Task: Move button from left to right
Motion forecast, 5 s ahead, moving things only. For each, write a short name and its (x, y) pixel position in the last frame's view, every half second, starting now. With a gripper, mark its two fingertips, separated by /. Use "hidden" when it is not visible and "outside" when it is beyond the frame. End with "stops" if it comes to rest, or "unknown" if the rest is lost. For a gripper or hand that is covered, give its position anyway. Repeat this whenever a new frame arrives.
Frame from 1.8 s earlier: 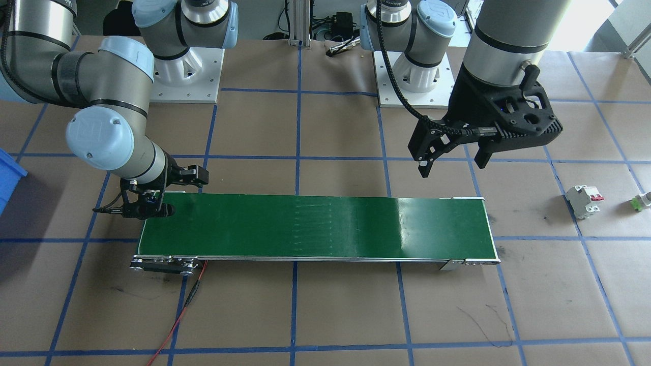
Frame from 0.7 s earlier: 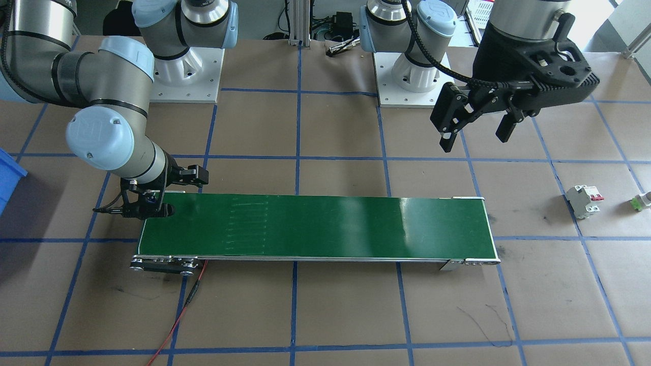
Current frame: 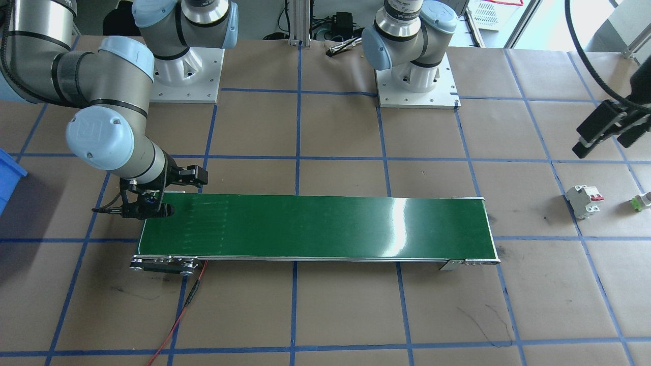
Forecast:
green push button: (641, 202) (641, 202) (641, 202) (641, 202) (641, 202) (641, 202) (642, 201) (643, 201) (628, 200) (608, 200) (587, 201)
left gripper: (166, 212)/(200, 190) (131, 185)/(179, 173) (96, 158)/(157, 157) (91, 147)/(154, 147) (94, 139)/(156, 140) (96, 132)/(157, 132) (93, 130)/(154, 131) (89, 129)/(151, 131) stops
right gripper: (580, 157)/(625, 145) outside outside outside outside (636, 200)/(644, 206) (637, 199)/(645, 206) (639, 198)/(647, 205) (625, 197)/(633, 204) (605, 197)/(613, 203) (584, 197)/(592, 203)

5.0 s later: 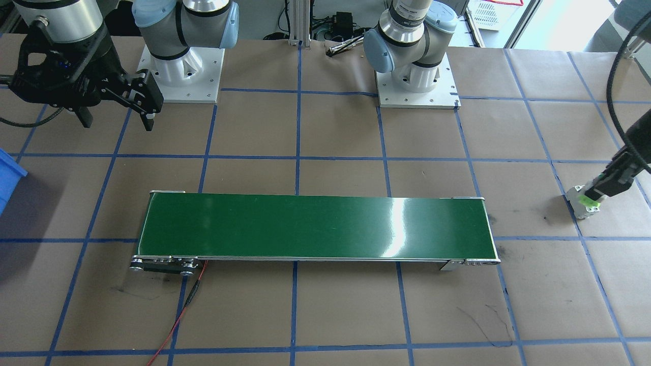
green push button: (589, 200) (545, 210) (501, 219) (459, 228) (440, 227) (420, 226) (390, 225) (360, 224) (331, 224) (302, 223) (272, 223)
left gripper: (87, 127)/(150, 130) (88, 128)/(150, 131) (89, 129)/(150, 132) (90, 130)/(151, 132) (91, 132)/(152, 134) (97, 139)/(157, 140) (130, 181)/(180, 173) (154, 205)/(199, 194) (166, 208)/(211, 200) (177, 210)/(223, 205) (185, 215)/(225, 210)
right gripper: (586, 196)/(594, 202) (543, 205)/(549, 213) (499, 213)/(505, 224) (460, 220)/(464, 234) (458, 211)/(465, 239) (459, 203)/(466, 242) (476, 201)/(469, 233) (472, 189)/(469, 212) (441, 163)/(465, 177) (410, 136)/(461, 143) (395, 124)/(459, 126)

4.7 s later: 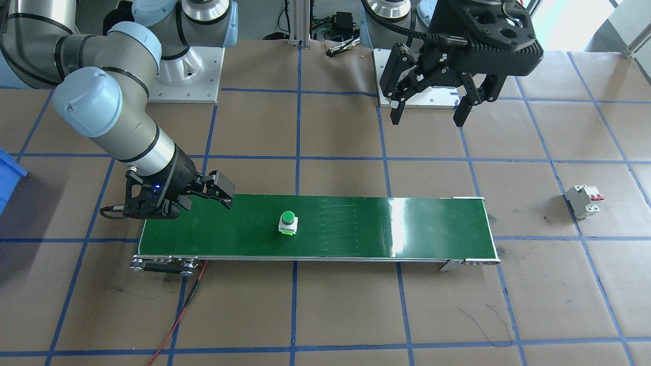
green push button: (288, 223) (257, 223) (226, 223) (192, 221) (124, 208) hidden hidden hidden hidden hidden hidden
left gripper: (183, 211)/(229, 207) (186, 218)/(222, 213) (189, 224)/(214, 219) (185, 228)/(201, 222) (117, 215)/(133, 209) outside outside outside outside outside outside

